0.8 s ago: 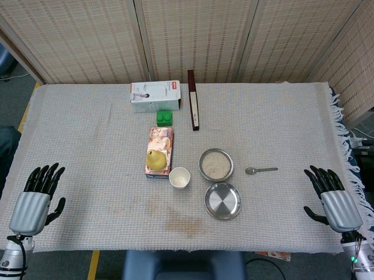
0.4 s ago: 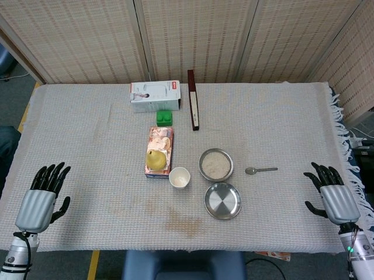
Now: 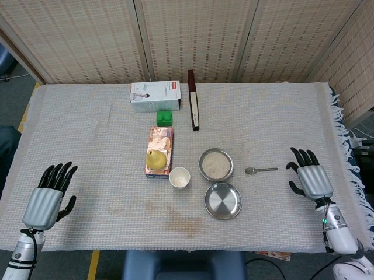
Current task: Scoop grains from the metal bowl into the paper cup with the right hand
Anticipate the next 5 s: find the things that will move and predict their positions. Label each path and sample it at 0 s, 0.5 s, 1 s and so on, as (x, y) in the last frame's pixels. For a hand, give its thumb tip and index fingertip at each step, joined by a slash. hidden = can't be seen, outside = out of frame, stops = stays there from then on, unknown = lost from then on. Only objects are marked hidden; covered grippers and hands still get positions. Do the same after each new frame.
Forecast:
small metal spoon: (261, 170) (261, 170) (261, 170) (261, 170) (260, 171) (260, 170) (261, 165) (241, 156) (230, 154) (223, 159) (220, 162)
left robot hand: (74, 197)/(77, 167) (72, 197)/(74, 167) (70, 197)/(71, 166) (68, 196)/(70, 166) (67, 196)/(68, 166) stops
right robot hand: (290, 182)/(287, 168) (278, 176)/(275, 166) (269, 173)/(267, 166) (265, 172)/(263, 167) (262, 172)/(261, 168) (261, 172)/(260, 168) (262, 167)/(261, 163) (243, 158)/(241, 154) (231, 156)/(229, 152) (224, 160)/(222, 156) (221, 164)/(219, 159)

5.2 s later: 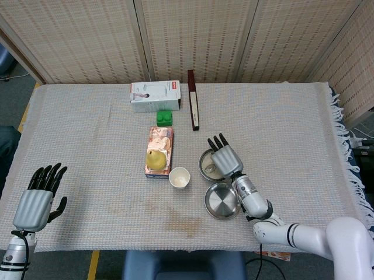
small metal spoon: (220, 163) (223, 161) (208, 163) (194, 166) (188, 168) (187, 166) (183, 169) (189, 169) (216, 177) (230, 192) (226, 198)
left robot hand: (65, 197)/(66, 167) (65, 198)/(67, 167) (64, 198)/(65, 167) (62, 198)/(63, 167) (63, 199)/(63, 169) (63, 199)/(64, 169) (66, 202)/(67, 171) (66, 202)/(66, 171) (68, 202)/(69, 172) (71, 202)/(74, 172) (71, 202)/(74, 171)
right robot hand: (221, 164)/(219, 160) (224, 163)/(222, 159) (209, 165)/(207, 160) (196, 166)/(193, 162) (189, 169)/(187, 164) (190, 167)/(186, 164) (186, 170)/(181, 168) (193, 170)/(189, 167) (217, 178)/(214, 174) (231, 193)/(228, 188) (227, 198)/(225, 192)

